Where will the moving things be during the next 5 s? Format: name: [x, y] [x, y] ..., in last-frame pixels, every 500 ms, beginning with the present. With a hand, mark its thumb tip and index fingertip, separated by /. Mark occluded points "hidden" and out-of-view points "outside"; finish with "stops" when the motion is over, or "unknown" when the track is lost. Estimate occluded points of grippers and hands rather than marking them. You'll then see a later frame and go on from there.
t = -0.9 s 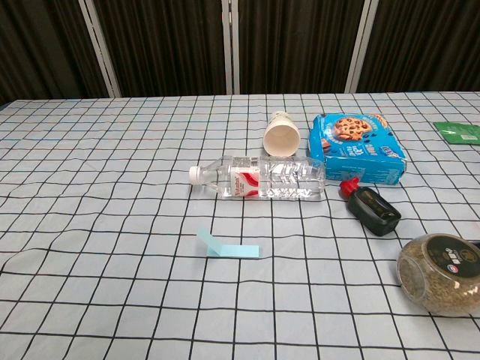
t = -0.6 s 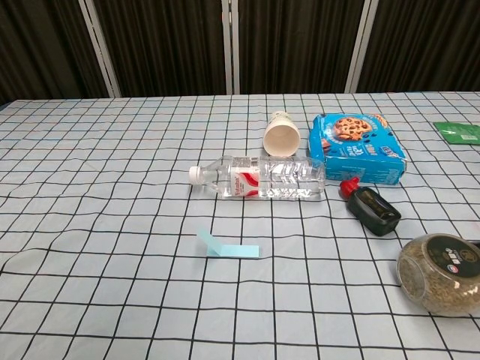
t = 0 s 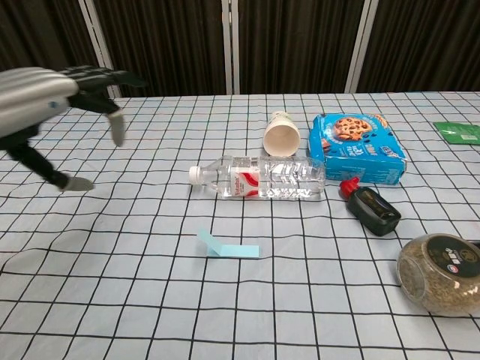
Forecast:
light blue sticky note strip: [226, 247] [226, 247] [226, 247] [227, 247] [228, 248] [232, 227] [252, 155] [295, 75] [317, 50] [322, 47] [323, 47]
blue sticky note pad with pink back: [233, 251] [233, 251] [233, 251] [233, 252] [234, 253] [235, 234] [252, 169] [296, 94] [316, 73] stops
left robot hand: [93, 185]/[119, 145] [181, 215]/[191, 206] [198, 239]/[209, 232] [205, 236]/[210, 233] [209, 235]/[211, 235] [219, 209]/[220, 208] [249, 129]/[250, 126] [290, 49]/[291, 45] [312, 25]/[313, 20] [318, 22]/[318, 17] [319, 24]/[321, 18]
right robot hand: outside outside outside outside outside outside outside [434, 132]/[408, 85] [339, 116]/[340, 78] [323, 98]/[327, 75] [324, 93]/[327, 74]

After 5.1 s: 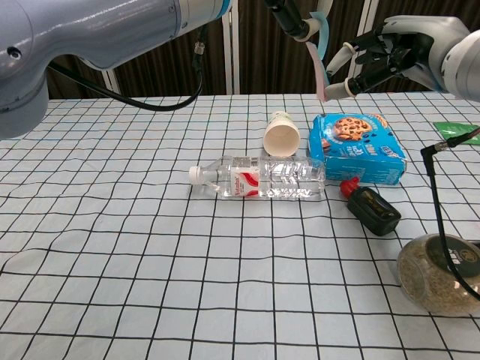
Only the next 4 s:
light blue sticky note strip: [323, 47] [325, 45] [327, 42] [333, 43] [336, 43] [335, 44] [345, 4] [232, 65] [154, 155]
blue sticky note pad with pink back: [319, 72] [320, 69] [323, 65] [328, 67] [333, 68] [334, 70] [352, 115] [376, 139] [376, 170]
left robot hand: [319, 24]/[321, 18] [321, 22]/[323, 16] [323, 17]/[324, 12] [329, 20]/[330, 15] [332, 22]/[333, 16] [332, 22]/[333, 16] [326, 0]/[329, 0] [219, 59]/[221, 56] [128, 115]/[150, 57]
right robot hand: [325, 92]/[327, 74] [325, 89]/[330, 76] [329, 86]/[332, 75] [331, 84]/[337, 73] [335, 82]/[342, 72] [335, 84]/[342, 75] [355, 125]/[361, 117] [380, 147]/[385, 139] [403, 169]/[391, 126]

